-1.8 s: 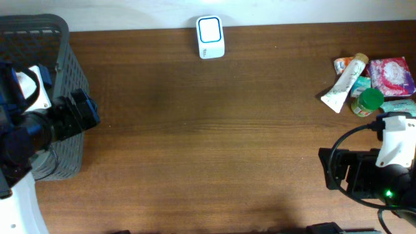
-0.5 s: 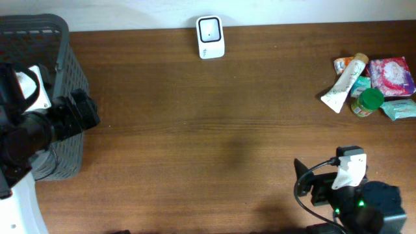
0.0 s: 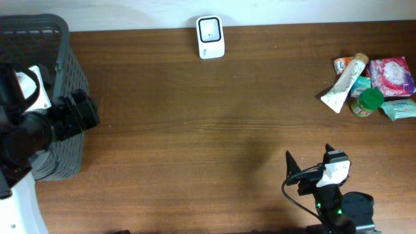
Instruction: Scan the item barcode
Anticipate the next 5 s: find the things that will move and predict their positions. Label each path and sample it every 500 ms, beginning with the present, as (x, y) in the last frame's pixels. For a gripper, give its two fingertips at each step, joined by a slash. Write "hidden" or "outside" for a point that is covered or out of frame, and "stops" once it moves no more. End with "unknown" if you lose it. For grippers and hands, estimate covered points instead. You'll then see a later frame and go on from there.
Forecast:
robot's left gripper: (54, 122)/(95, 104) (54, 122)/(95, 104) (54, 122)/(95, 104) (54, 122)/(95, 104) (54, 122)/(95, 104) (54, 122)/(95, 104) (54, 122)/(95, 104) (65, 122)/(104, 105) (120, 108)/(156, 117) (130, 145)/(164, 157) (126, 140)/(161, 151)
robot's right gripper: (289, 152)/(323, 145) (283, 143)/(316, 135) (280, 147)/(312, 138) (289, 143)/(322, 138) stops

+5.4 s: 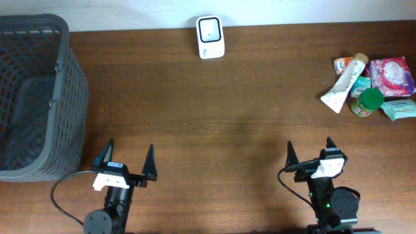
robot's left gripper: (113, 139)/(150, 144) (116, 146)/(150, 149) (106, 148)/(141, 147) stops

